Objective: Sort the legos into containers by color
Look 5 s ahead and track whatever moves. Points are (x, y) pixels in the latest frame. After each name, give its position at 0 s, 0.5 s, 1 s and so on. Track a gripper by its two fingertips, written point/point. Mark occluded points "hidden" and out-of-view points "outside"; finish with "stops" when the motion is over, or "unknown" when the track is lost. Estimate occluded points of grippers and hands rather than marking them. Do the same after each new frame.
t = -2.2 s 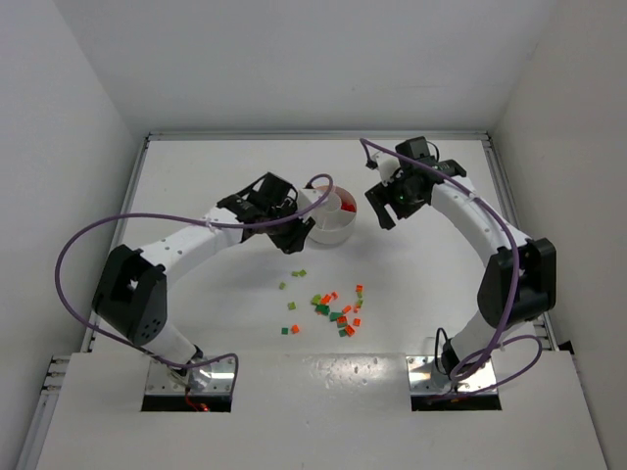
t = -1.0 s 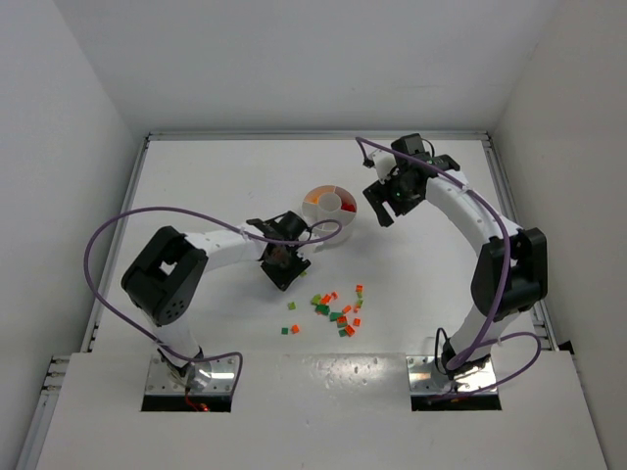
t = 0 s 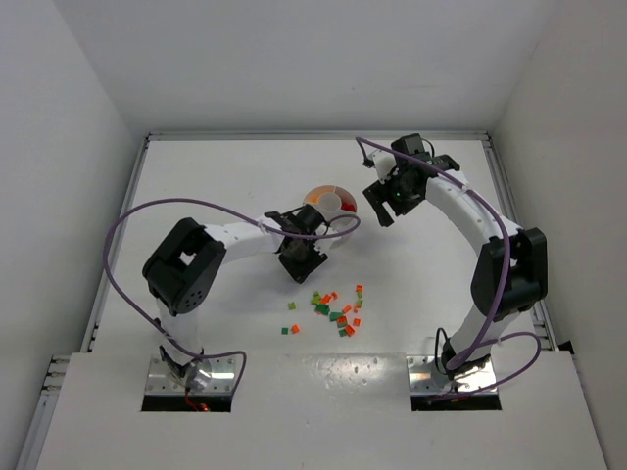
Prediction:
robot's left gripper: (296, 273)/(303, 282) (296, 268)/(303, 277) (301, 265)/(307, 273) (299, 259)/(312, 276) (303, 260)/(313, 272) (308, 263)/(313, 270) (302, 278)/(303, 280) (299, 269)/(308, 283) (307, 265)/(313, 277) (312, 263)/(315, 271) (310, 271)/(310, 274)

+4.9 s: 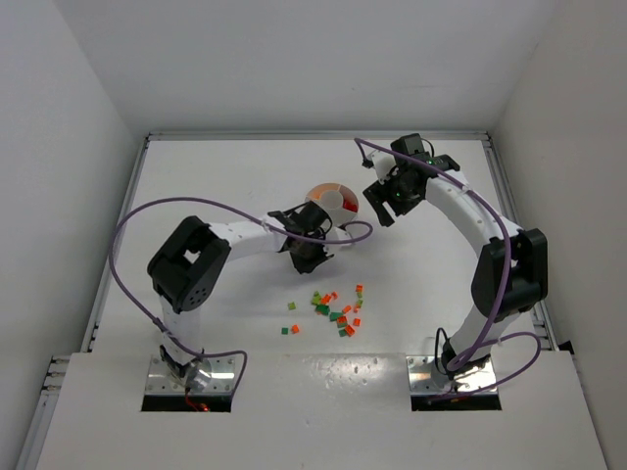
robot's left gripper: (311, 270)/(311, 272) (313, 248)/(314, 250) (309, 211)/(311, 212) (317, 202)/(318, 203) (314, 204)/(322, 210) (305, 248)/(309, 256) (302, 267)/(307, 273) (314, 259)/(322, 267) (319, 255)/(327, 262) (314, 257)/(322, 264) (317, 260)/(319, 262)

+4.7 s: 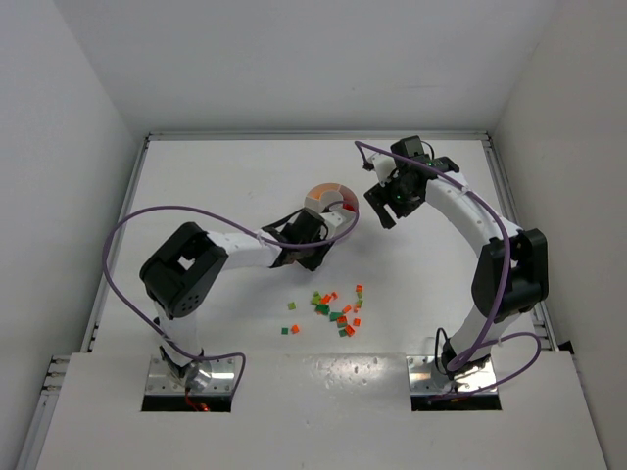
lime green lego: hidden hidden (319, 268) (346, 278) (346, 278) hidden hidden hidden hidden hidden hidden
robot's left gripper: (315, 258)/(321, 263) (316, 261)/(319, 263) (319, 251)/(320, 253) (324, 216)/(334, 225) (280, 177)/(311, 190) (256, 176)/(288, 184) (254, 177)/(287, 185) (253, 176)/(285, 184) (251, 176)/(284, 183) (221, 151)/(257, 151) (174, 141)/(211, 134)
robot's right gripper: (384, 225)/(405, 208) (384, 225)/(405, 208) (384, 224)/(405, 208) (383, 225)/(402, 209) (360, 283)/(367, 266) (345, 288)/(354, 273) (342, 282)/(349, 272) (343, 280)/(346, 277) (322, 263)/(323, 262) (296, 225)/(297, 224) (305, 216)/(306, 215)

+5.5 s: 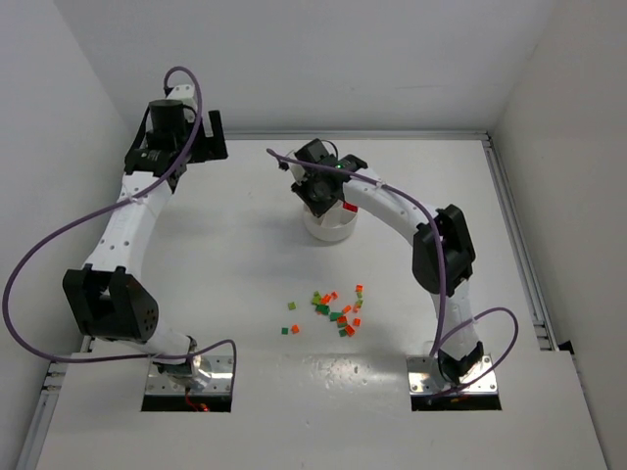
robot's left gripper: (188, 148)/(224, 145) (214, 185)/(241, 191) (258, 234)/(274, 252) (276, 269)/(283, 283) (291, 283)/(298, 299) (281, 296)/(288, 314) (288, 295)/(294, 312) (291, 301)/(293, 305) (310, 228)/(313, 232) (306, 184)/(309, 187) (316, 205)/(319, 208)
robot's right gripper: (315, 212)/(320, 208) (314, 210)/(323, 201) (371, 199)/(383, 192) (420, 253)/(432, 247) (411, 260)/(422, 254) (406, 264)/(420, 257) (403, 266)/(422, 258) (407, 264)/(418, 260) (410, 240)/(423, 234) (434, 204)/(453, 193) (414, 224)/(424, 217)

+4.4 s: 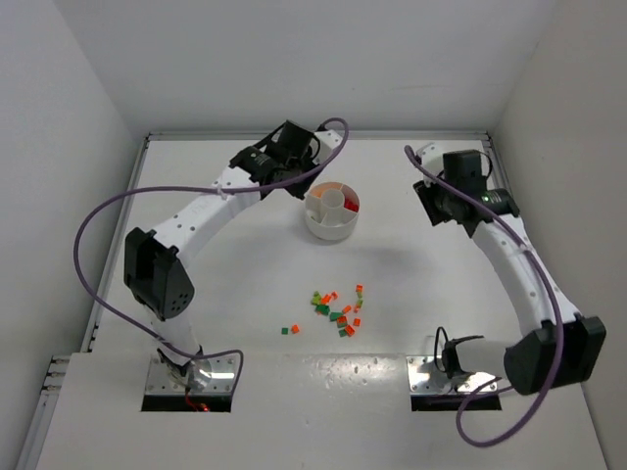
lime green lego: (315, 302) (315, 302) (315, 302) (315, 302) (315, 302) (315, 302) hidden (301, 294) (301, 294) (301, 294) hidden
lime green lego: (317, 298) (317, 298) (317, 298) (317, 298) (317, 298) hidden hidden (344, 290) stops
orange lego: (334, 295) (334, 295) (334, 295) (334, 295) (334, 295) (334, 295) hidden (351, 290) stops
robot's left gripper: (304, 184)/(308, 188) (315, 202)/(318, 205) (309, 203)/(315, 208) (307, 204)/(316, 212) (305, 282)/(308, 293) (306, 293)/(309, 306) (310, 296)/(313, 309) (318, 296)/(319, 303) (314, 292)/(316, 305) (290, 274)/(295, 286) (294, 284)/(298, 295)
robot's right gripper: (431, 211)/(444, 204) (416, 222)/(427, 214) (413, 225)/(422, 218) (411, 227)/(421, 219) (409, 228)/(419, 221) (404, 223)/(415, 216) stops

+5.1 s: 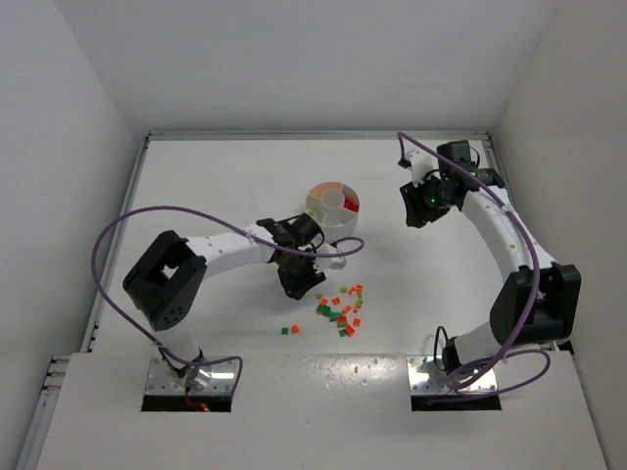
robot's left gripper: (297, 288)/(300, 299) (300, 288)/(304, 298) (303, 288)/(304, 291) (330, 185)/(333, 188) (320, 194)/(323, 196) (314, 203)/(322, 209) (314, 202)/(323, 210) (312, 200)/(321, 206) (265, 165)/(292, 174) (231, 189)/(259, 196) (224, 192)/(251, 200)
robot's right gripper: (408, 223)/(419, 216) (408, 223)/(419, 216) (408, 223)/(420, 216) (406, 224)/(417, 218) (403, 228)/(414, 221) (401, 227)/(412, 220) (390, 230)/(398, 223) (386, 232)/(394, 224) (353, 252)/(355, 246) (318, 278)/(321, 269) (308, 293)/(312, 282)

